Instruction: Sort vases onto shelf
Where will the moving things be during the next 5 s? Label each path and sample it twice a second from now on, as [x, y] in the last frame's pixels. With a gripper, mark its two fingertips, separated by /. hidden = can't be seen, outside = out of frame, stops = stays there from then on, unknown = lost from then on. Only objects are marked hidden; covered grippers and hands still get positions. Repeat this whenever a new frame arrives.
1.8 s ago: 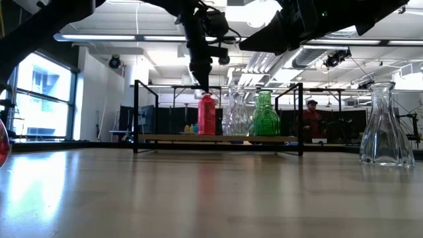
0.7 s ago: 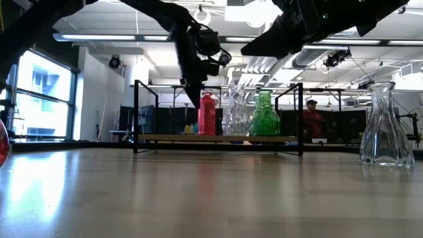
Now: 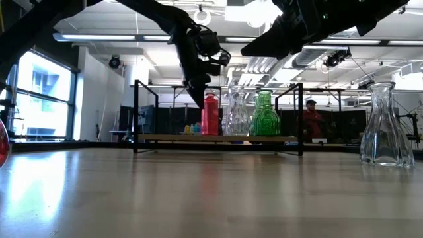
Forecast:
ribbed red glass bottle: hidden hidden hidden hidden hidden hidden hidden hidden hidden [361, 57] [245, 76]
robot's left gripper: [202, 109]/[202, 109] [201, 78]/[201, 78] [183, 42]/[183, 42] [160, 45]/[160, 45] [158, 47]/[158, 47] [158, 47]/[158, 47] [158, 47]/[158, 47] [158, 46]/[158, 46] [158, 48]/[158, 48] stops
robot's right gripper: [241, 53]/[241, 53] [241, 53]/[241, 53] [240, 48]/[240, 48] [271, 35]/[271, 35] outside outside outside outside outside [369, 15]/[369, 24] [253, 50]/[254, 55]

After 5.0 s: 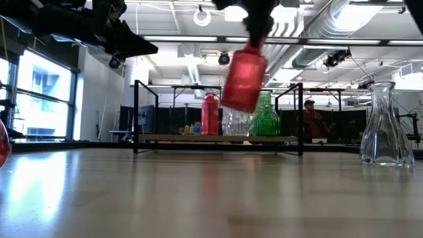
ribbed red glass bottle: [245, 76] [219, 112] [218, 119] [217, 125] [216, 128] [216, 128] [216, 128] [216, 128] [216, 128] [217, 128] [208, 92]
robot's right gripper: [253, 50]/[254, 55] [226, 91]/[226, 93] [221, 104]/[221, 105] [216, 105]/[217, 105] [219, 79]/[221, 80] [225, 64]/[227, 64] [223, 90]/[226, 91] [215, 89]/[232, 93] [208, 98]/[227, 101] [209, 99]/[218, 101] [197, 63]/[202, 64]

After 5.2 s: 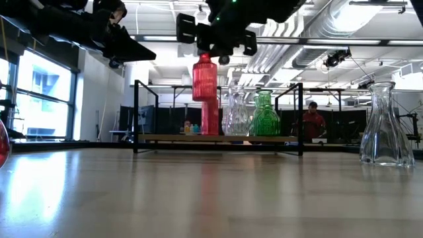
ribbed red glass bottle: [205, 77] [203, 101] [208, 106] [208, 112] [207, 111] [207, 108] [204, 107] [201, 112] [198, 114] stops
robot's right gripper: [202, 53]/[207, 54] [200, 80]/[204, 80] [206, 84]/[211, 85] [206, 92]/[210, 92] [203, 89]/[208, 90] [203, 85]/[208, 85] [201, 84]/[205, 84] [195, 92]/[200, 93] [193, 94]/[203, 95] [191, 94]/[204, 94] [189, 84]/[201, 82]

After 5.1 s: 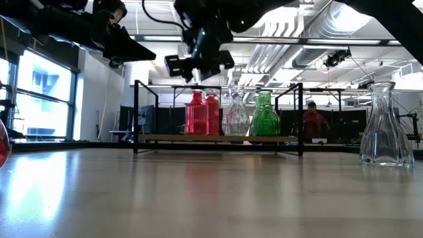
ribbed red glass bottle: [196, 114] [196, 114] [196, 114] [198, 115] [201, 115] [205, 115] [209, 115] stops
robot's left gripper: [156, 57]/[156, 57] [156, 57]/[156, 57] [156, 57]/[156, 57] [156, 57]/[156, 57] [156, 57]/[156, 57] [156, 57]/[156, 57] [156, 57]/[156, 57] [156, 57]/[156, 57] [152, 56]/[152, 56] [122, 42]/[122, 42] [71, 45]/[55, 30]
robot's right gripper: [188, 80]/[200, 79] [177, 70]/[184, 71] [182, 93]/[183, 94] [192, 94]/[192, 94] [197, 96]/[197, 96] [199, 97]/[199, 97] [205, 89]/[205, 89] [202, 75]/[202, 75] [173, 90]/[173, 90] [189, 86]/[189, 86] [218, 65]/[218, 65]

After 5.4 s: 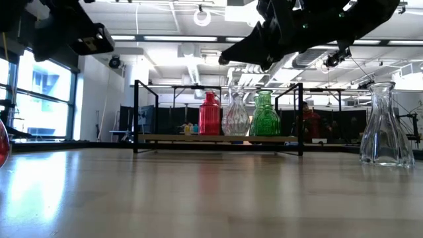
round red glass vase: [3, 143] [3, 143] [11, 134] [90, 111] [176, 116] [190, 129] [189, 132] stops
robot's left gripper: [35, 59]/outside outside outside [98, 78]/[98, 78] [178, 99]/[178, 99] [186, 114]/[186, 114] [187, 113]/[187, 109] [193, 84]/[191, 80] [191, 85]/[186, 79] [193, 104]/[189, 99] [193, 110]/[188, 107]
robot's right gripper: [222, 57]/[222, 57] [222, 59]/[222, 59] [222, 59]/[222, 59] [223, 60]/[223, 60] [233, 65]/[233, 65] [235, 70]/[235, 70] [235, 70]/[235, 70] [243, 85]/[243, 85] [249, 68]/[249, 68] [257, 55]/[257, 55] [258, 56]/[258, 56]

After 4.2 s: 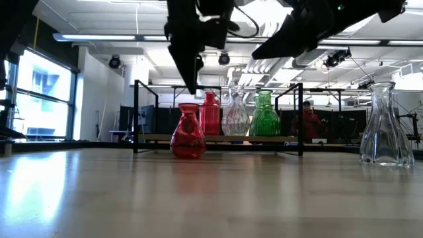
round red glass vase: [188, 132] [188, 132] [188, 132] [189, 133] [193, 125] [201, 112] [208, 110] [208, 110] [206, 111] [204, 115] [206, 116]
robot's left gripper: [192, 94]/[189, 89] [192, 109]/[188, 105] [192, 111]/[187, 108] [192, 114]/[187, 111] [190, 115]/[186, 115] [201, 95]/[201, 94] [204, 97]/[206, 96] [202, 98]/[205, 97] [201, 99]/[203, 97] [199, 105]/[202, 105] [199, 107]/[202, 106]

